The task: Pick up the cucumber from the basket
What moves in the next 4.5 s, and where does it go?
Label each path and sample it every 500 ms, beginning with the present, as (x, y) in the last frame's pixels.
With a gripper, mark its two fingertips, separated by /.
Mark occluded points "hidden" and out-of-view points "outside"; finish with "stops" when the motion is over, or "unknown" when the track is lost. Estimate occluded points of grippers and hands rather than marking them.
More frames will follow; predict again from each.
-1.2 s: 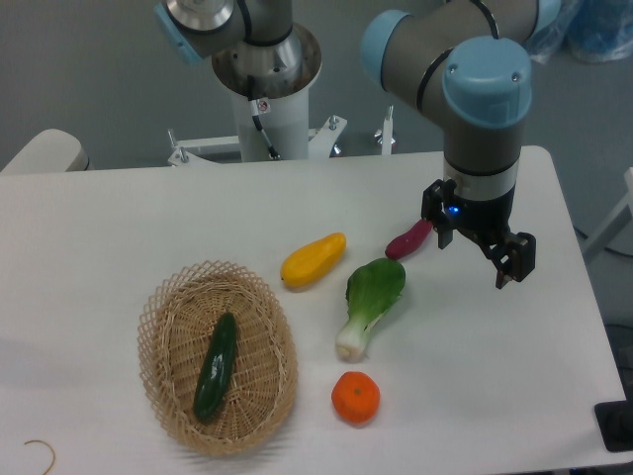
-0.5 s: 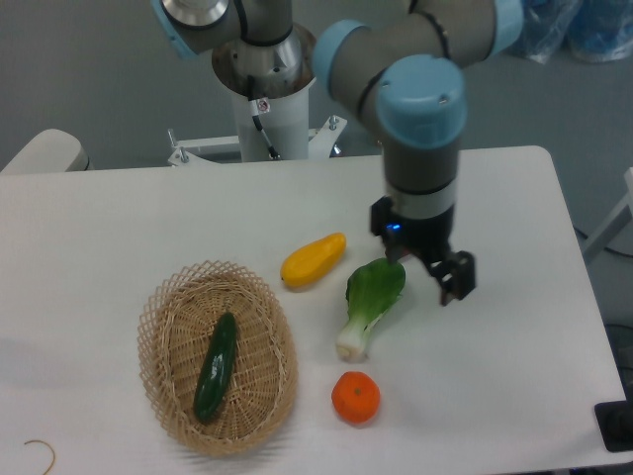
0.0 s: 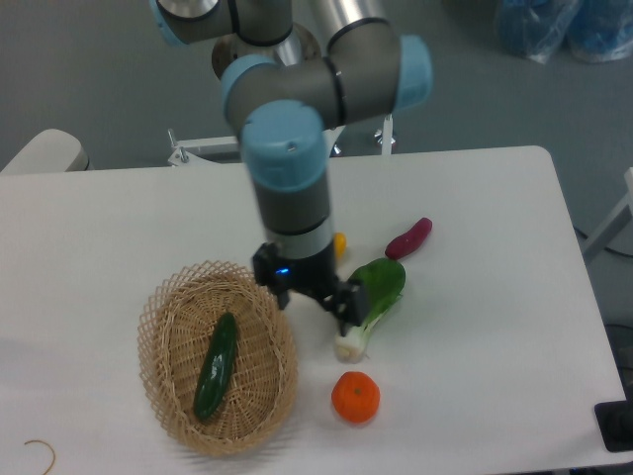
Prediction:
dark green cucumber: (216, 366) (216, 366) (216, 366) (216, 366) (216, 366) (219, 368) (233, 372) (290, 361) (410, 328) (467, 305)
gripper: (341, 333)/(284, 309) (291, 329)/(235, 312) (265, 347)/(211, 337) (251, 353)/(200, 342) (246, 356)/(196, 344) (232, 355)/(221, 352) (230, 362)/(223, 360) (297, 345)/(291, 343) (420, 317)/(414, 314) (486, 294)/(480, 290)

